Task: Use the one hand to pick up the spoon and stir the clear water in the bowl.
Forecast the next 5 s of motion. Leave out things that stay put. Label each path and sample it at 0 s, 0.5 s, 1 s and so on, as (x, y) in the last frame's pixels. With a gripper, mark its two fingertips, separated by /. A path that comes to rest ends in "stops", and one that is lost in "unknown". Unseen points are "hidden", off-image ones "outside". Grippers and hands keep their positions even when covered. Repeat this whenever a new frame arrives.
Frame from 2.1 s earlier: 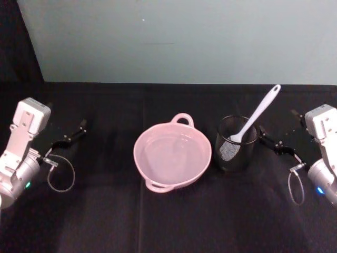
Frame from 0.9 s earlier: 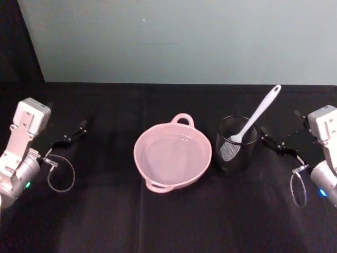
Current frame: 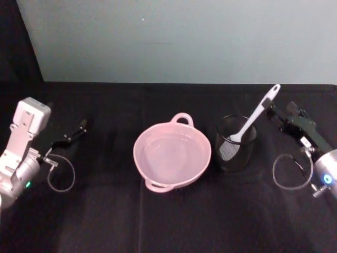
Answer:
white spatula spoon: (249, 124) (249, 124) (249, 124) (249, 124) (249, 121) (250, 116) (252, 86) (252, 68) (248, 65) (226, 81) (180, 119)
robot's right gripper: (265, 102)/(288, 105) (264, 90)/(276, 104) (259, 92)/(273, 101) (263, 92)/(275, 98) (268, 94)/(273, 96) (270, 86)/(273, 86) (264, 53)/(267, 52) (264, 30)/(268, 29) (264, 32)/(268, 30) (222, 37)/(225, 35) (172, 91)/(175, 88)

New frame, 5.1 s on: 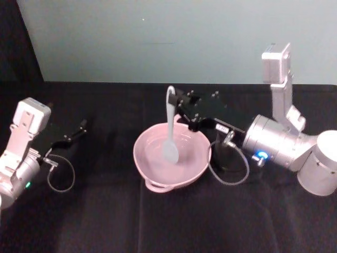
white spatula spoon: (171, 126) (158, 121) (182, 111) (184, 122) (159, 131) (163, 115) (185, 110) (180, 123) (181, 118) (181, 112) (184, 122)
robot's right gripper: (170, 99)/(172, 96) (161, 93)/(164, 91) (184, 82)/(187, 80) (184, 95)/(187, 93) (153, 108)/(156, 105) (163, 86)/(165, 84) (192, 80)/(194, 78) (174, 100)/(177, 98) (154, 99)/(157, 96) (177, 83)/(180, 81) (187, 94)/(190, 91)

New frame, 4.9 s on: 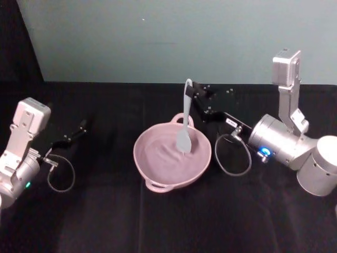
white spatula spoon: (186, 118) (164, 129) (161, 122) (180, 116) (177, 124) (172, 123) (174, 115) (188, 116) (175, 128) (155, 129) (172, 119)
robot's right gripper: (188, 90)/(190, 88) (163, 107)/(166, 104) (156, 94)/(159, 91) (189, 84)/(192, 82) (184, 98)/(187, 95) (155, 100)/(158, 98) (169, 87)/(172, 85) (195, 88)/(198, 86) (176, 102)/(179, 100) (151, 103)/(154, 100) (174, 88)/(177, 86)

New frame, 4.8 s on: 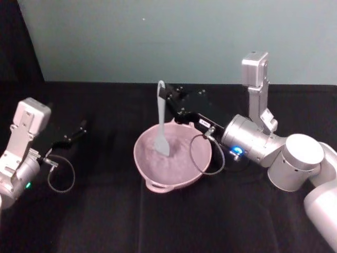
white spatula spoon: (161, 120) (187, 118) (163, 128) (152, 128) (171, 116) (182, 119) (160, 127) (177, 110) (221, 79) (232, 95) (244, 111)
robot's right gripper: (161, 92)/(164, 89) (189, 90)/(192, 88) (166, 106)/(169, 103) (145, 100)/(148, 98) (175, 86)/(178, 84) (186, 91)/(189, 89) (156, 100)/(159, 97) (176, 77)/(179, 75) (244, 39)/(248, 37) (267, 57)/(271, 55) (259, 78)/(262, 77)

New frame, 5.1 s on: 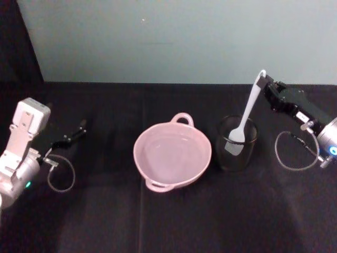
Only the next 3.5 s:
white spatula spoon: (246, 114) (246, 122) (249, 126) (251, 127) stops
robot's right gripper: (260, 81)/(263, 80) (266, 88)/(268, 88) (268, 95)/(272, 95) (262, 107)/(277, 105) (277, 125)/(303, 116) (286, 126)/(316, 113) (272, 124)/(301, 111) (271, 124)/(300, 111)

